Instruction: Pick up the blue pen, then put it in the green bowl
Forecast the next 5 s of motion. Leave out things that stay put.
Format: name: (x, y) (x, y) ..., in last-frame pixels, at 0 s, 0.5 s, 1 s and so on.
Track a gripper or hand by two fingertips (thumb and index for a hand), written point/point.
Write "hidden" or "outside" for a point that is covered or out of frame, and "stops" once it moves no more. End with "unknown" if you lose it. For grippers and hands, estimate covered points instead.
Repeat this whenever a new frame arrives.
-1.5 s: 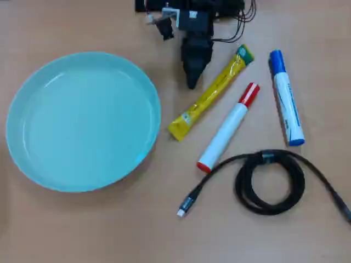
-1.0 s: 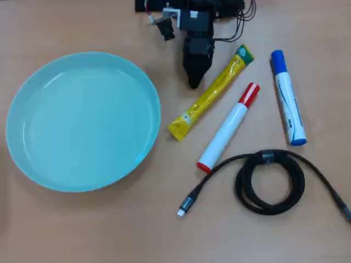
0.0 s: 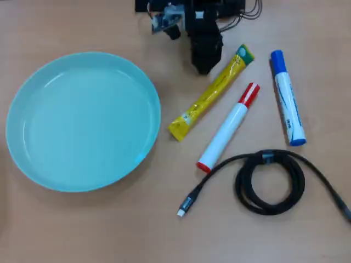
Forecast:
black robot gripper: (202, 73)/(205, 74) (219, 54)/(222, 55) (235, 35)/(239, 36) (253, 51)/(261, 52) (267, 71)/(286, 70) (274, 83)/(312, 77) (276, 90)/(315, 85) (277, 96)/(313, 94) (279, 101)/(311, 101) (281, 101)/(306, 100) (283, 100)/(302, 100)

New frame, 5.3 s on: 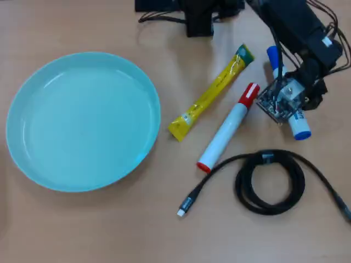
blue-capped white marker pen: (288, 93) (298, 80) (309, 67) (303, 57) (280, 53) (199, 81) (121, 74) (80, 88) (83, 106) (85, 110) (81, 121)
black robot gripper: (284, 100)/(300, 99) (293, 90)/(307, 93) (303, 79)/(315, 87) (292, 73)/(303, 82) (262, 73)/(272, 80) (179, 93)/(181, 104) (106, 78)/(99, 87) (72, 84)/(62, 92) (78, 101)/(67, 109) (80, 105)/(70, 113) (80, 111)/(65, 119)

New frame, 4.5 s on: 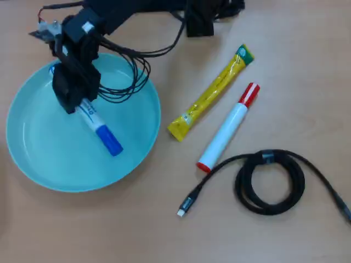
blue-capped white marker pen: (86, 110) (81, 121) (76, 132) (73, 141) (78, 137) (78, 137) (78, 137) (78, 137) (78, 137) (78, 137) (105, 131)
black robot gripper: (80, 105)/(70, 113) (80, 111)/(65, 120) (80, 117)/(60, 126) (82, 121)/(59, 131) (90, 118)/(76, 130) (133, 103)/(125, 111) (176, 88)/(174, 92) (201, 80)/(203, 83) (201, 85)/(202, 88) stops
human hand: outside outside outside outside outside outside outside outside outside (219, 14)/(190, 45) (190, 49)/(160, 73)

